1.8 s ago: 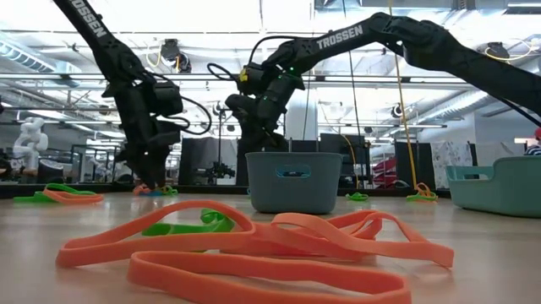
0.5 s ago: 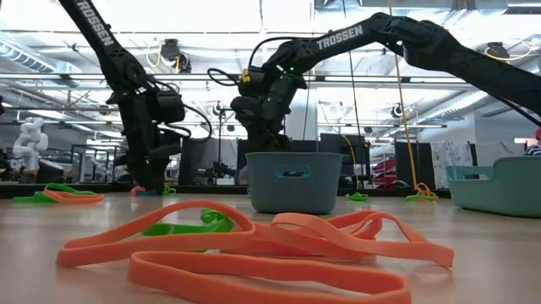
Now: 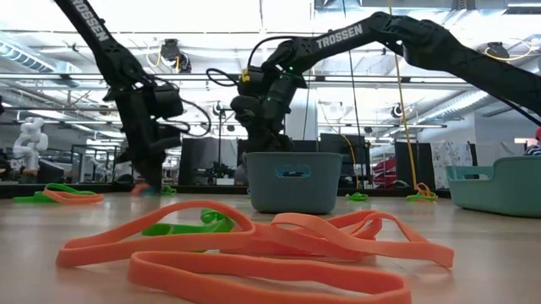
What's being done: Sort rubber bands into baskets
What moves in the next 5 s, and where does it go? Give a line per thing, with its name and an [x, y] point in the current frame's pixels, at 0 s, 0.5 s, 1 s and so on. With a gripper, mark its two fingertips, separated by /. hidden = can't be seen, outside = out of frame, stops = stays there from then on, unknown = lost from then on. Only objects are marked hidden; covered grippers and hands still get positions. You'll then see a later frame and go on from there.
blue rubber band: [151, 191] [167, 160] [169, 150] [176, 129] [173, 123] [175, 113] [177, 108] [207, 112] [257, 123] [278, 138] [288, 153]
orange rubber band: [142, 187] [161, 177] [154, 190] stops
robot's left gripper: [159, 188]/[159, 188] [178, 157]/[178, 156] [180, 149]/[180, 149] [182, 119]/[182, 119] [177, 117]/[177, 117] [181, 108]/[181, 108] [185, 96]/[185, 96] [191, 112]/[188, 101] [206, 125]/[204, 108] [208, 128]/[206, 111] [208, 129]/[206, 112]
robot's right gripper: [248, 161]/[249, 162] [243, 160]/[245, 161] [233, 157]/[235, 158] [202, 129]/[203, 131] [189, 105]/[189, 105] [190, 101]/[188, 104] [189, 102]/[187, 104] [201, 110]/[201, 110] [284, 115]/[284, 115] [305, 137]/[305, 138] [303, 142]/[299, 155]

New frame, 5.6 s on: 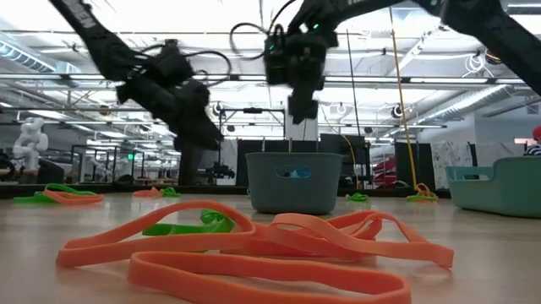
blue rubber band: [254, 193] [254, 193] [254, 193] [254, 193] [255, 142] [267, 114] [273, 111] [277, 109] [281, 107] [284, 106] [285, 84]
robot's left gripper: [223, 151]/[226, 142] [245, 183]/[254, 179] [244, 194]/[251, 194] [250, 185]/[251, 185] [259, 131]/[259, 131] [270, 110]/[270, 110] [278, 104]/[278, 104] [279, 103]/[279, 103] [281, 102]/[281, 101] [246, 103]/[247, 93] [200, 100]/[197, 89]
robot's right gripper: [298, 110]/[297, 122] [328, 97]/[328, 108] [355, 111]/[357, 121] [342, 92]/[344, 103] [323, 80]/[326, 91] [294, 68]/[298, 78] [280, 95]/[288, 112] [275, 101]/[286, 118] [275, 110]/[278, 116] [275, 101]/[275, 101] [268, 74]/[268, 74]

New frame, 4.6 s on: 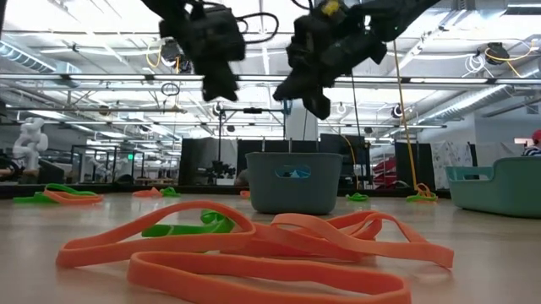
blue rubber band: [285, 106] [285, 78] [292, 92] [291, 129] [288, 161] [292, 173] stops
robot's left gripper: [232, 100]/[231, 89] [198, 99]/[194, 88] [176, 74]/[175, 58] [58, 84]/[47, 61] outside outside outside outside outside outside outside
robot's right gripper: [273, 97]/[273, 97] [270, 65]/[270, 65] [281, 77]/[281, 77] [283, 167]/[283, 167] [266, 143]/[274, 153] [270, 118]/[280, 138] [249, 37]/[254, 64] [251, 31]/[255, 60] [251, 31]/[255, 60] [250, 36]/[254, 63] [250, 36]/[254, 63]

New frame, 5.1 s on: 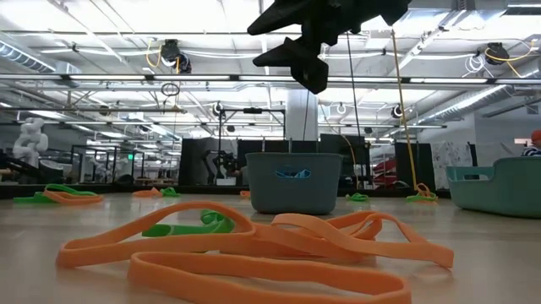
blue rubber band: hidden hidden hidden [176, 33] [192, 42] [204, 50] [206, 51] [215, 50] [258, 87] [288, 129] [292, 151]
robot's left gripper: outside outside [138, 40]/[138, 40] [190, 27]/[190, 27] [210, 41]/[210, 41] [216, 39]/[216, 39] [217, 44]/[217, 44] [217, 46]/[217, 44] [178, 81]/[172, 62] [143, 117]/[136, 109] [144, 117]/[137, 110]
robot's right gripper: [250, 36]/[254, 63] [239, 17]/[243, 46] [213, 2]/[218, 31] [206, 21]/[214, 48] [206, 19]/[214, 46] [207, 26]/[216, 52] [210, 35]/[216, 50] [213, 42]/[213, 42] [243, 65]/[243, 65] [280, 123]/[280, 124] [278, 120]/[283, 127]

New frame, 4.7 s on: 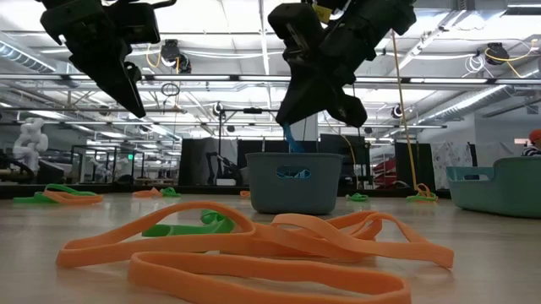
blue rubber band: [292, 140] [292, 158] stops
green rubber band: [358, 197] [358, 197] [358, 197] [358, 197] [358, 197] [377, 194] [424, 185] [471, 176] hidden hidden hidden
robot's left gripper: [144, 117]/[137, 110] [145, 117]/[137, 110] [150, 126]/[141, 121] [195, 110]/[202, 101] [193, 109]/[203, 95] [163, 103]/[169, 93] [166, 97]/[168, 83] [168, 105]/[171, 92] [169, 107]/[173, 94] [168, 107]/[172, 93] [131, 137]/[135, 125]
robot's right gripper: [279, 123]/[281, 125] [277, 119]/[284, 129] [302, 122]/[308, 127] [350, 165]/[358, 167] [353, 202]/[362, 201] [356, 191]/[356, 191] [393, 147]/[393, 147] [483, 156]/[483, 156] [504, 171]/[508, 169] [487, 153]/[494, 151] [335, 94]/[343, 101]

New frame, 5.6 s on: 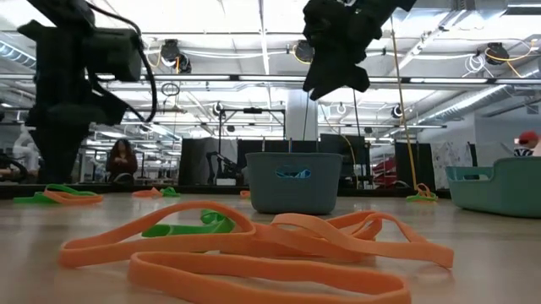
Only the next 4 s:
green rubber band: [69, 191] [71, 191] [81, 182] [97, 166] [167, 94] [214, 61] [221, 61] [225, 61] [267, 68]
robot's left gripper: [57, 177]/[64, 179] [63, 190]/[68, 193] [68, 194]/[69, 195] [90, 169]/[90, 169] [185, 77]/[185, 77] [214, 57]/[214, 57] [220, 54]/[220, 54] [220, 54]/[220, 53] [210, 73]/[213, 60]
robot's right gripper: [306, 92]/[311, 99] [307, 92]/[312, 99] [307, 92]/[312, 99] [306, 92]/[312, 99] [258, 45]/[264, 56] [230, 41]/[242, 65] [225, 31]/[235, 63] [228, 45]/[232, 54] [252, 57]/[252, 57]

